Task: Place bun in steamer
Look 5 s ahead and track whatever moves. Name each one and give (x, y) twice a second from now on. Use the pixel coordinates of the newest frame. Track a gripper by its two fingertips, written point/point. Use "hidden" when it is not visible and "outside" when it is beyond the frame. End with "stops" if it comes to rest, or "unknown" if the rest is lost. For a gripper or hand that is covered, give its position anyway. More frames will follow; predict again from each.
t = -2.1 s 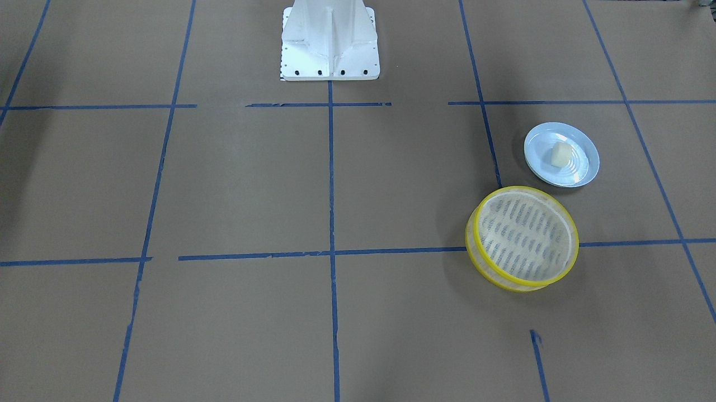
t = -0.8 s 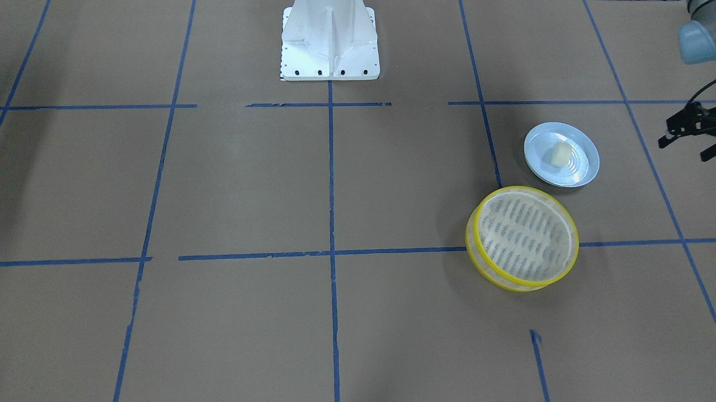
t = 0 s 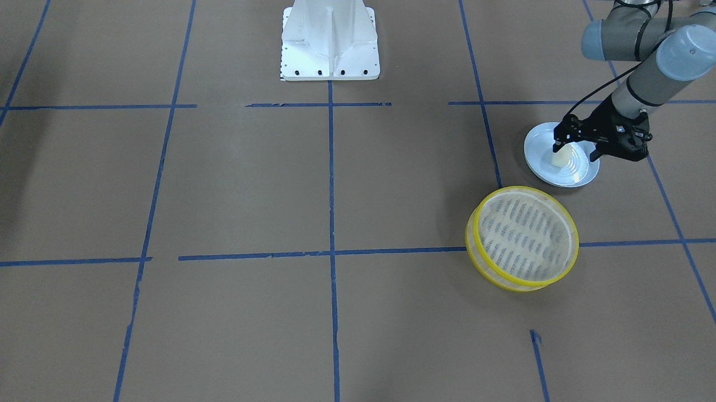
white bun: (560, 154) (560, 154) (560, 154) (560, 154) (560, 154) (559, 155) (558, 156) (551, 172) (544, 187) (536, 204) (529, 226)
robot's left gripper: (589, 158)/(555, 150) (586, 165)/(553, 156) (576, 163)/(546, 156) (576, 160)/(548, 152) (574, 158)/(547, 151) (569, 158)/(546, 152) (562, 157)/(547, 153) (555, 151)/(542, 147) (552, 164)/(539, 161) (539, 204)/(525, 203) (531, 227)/(517, 228)

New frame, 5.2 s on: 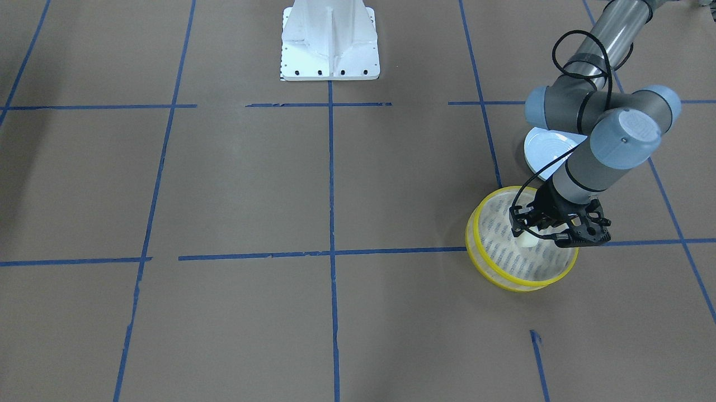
robot's left gripper: (530, 231)/(516, 232) (528, 234)/(514, 235) (529, 233)/(514, 234) (528, 231)/(512, 232) (525, 228)/(507, 229) (536, 226)/(501, 228) (574, 228)/(535, 231) (673, 205)/(627, 201) outside outside outside

